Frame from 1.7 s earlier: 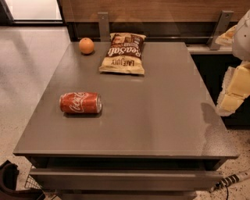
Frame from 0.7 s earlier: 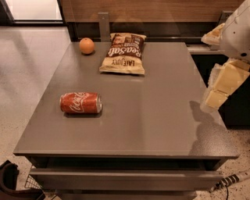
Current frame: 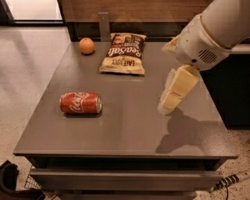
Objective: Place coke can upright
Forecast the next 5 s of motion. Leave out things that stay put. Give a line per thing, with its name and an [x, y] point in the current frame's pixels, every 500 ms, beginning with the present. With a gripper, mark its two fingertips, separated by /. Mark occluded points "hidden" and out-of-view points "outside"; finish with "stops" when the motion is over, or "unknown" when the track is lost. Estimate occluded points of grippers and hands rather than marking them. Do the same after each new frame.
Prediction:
robot gripper: [163, 111]/[163, 49] [128, 111]/[133, 50] [103, 112]/[111, 52] [83, 114]/[94, 55] [77, 115]/[88, 55] [77, 116]/[88, 63] [76, 118]/[85, 67] [71, 121]/[80, 71] [70, 121]/[78, 78] [70, 118]/[77, 86] [71, 115]/[77, 89]

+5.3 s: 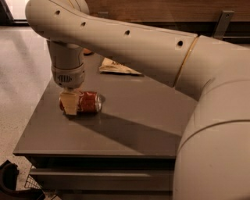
red coke can: [80, 102] [80, 100] [81, 92] [85, 90] [90, 88] [93, 86] [94, 84] [91, 86] [89, 88] [89, 92] [89, 92]
robot gripper: [71, 113]/[76, 92] [71, 111]/[76, 90] [72, 104]/[77, 82] [76, 100]/[82, 78] [80, 96]/[87, 75] [83, 92]/[91, 71] [83, 89]/[91, 70] [80, 90]/[89, 71] [79, 92]/[87, 74] [78, 95]/[86, 77] [79, 96]/[87, 78]

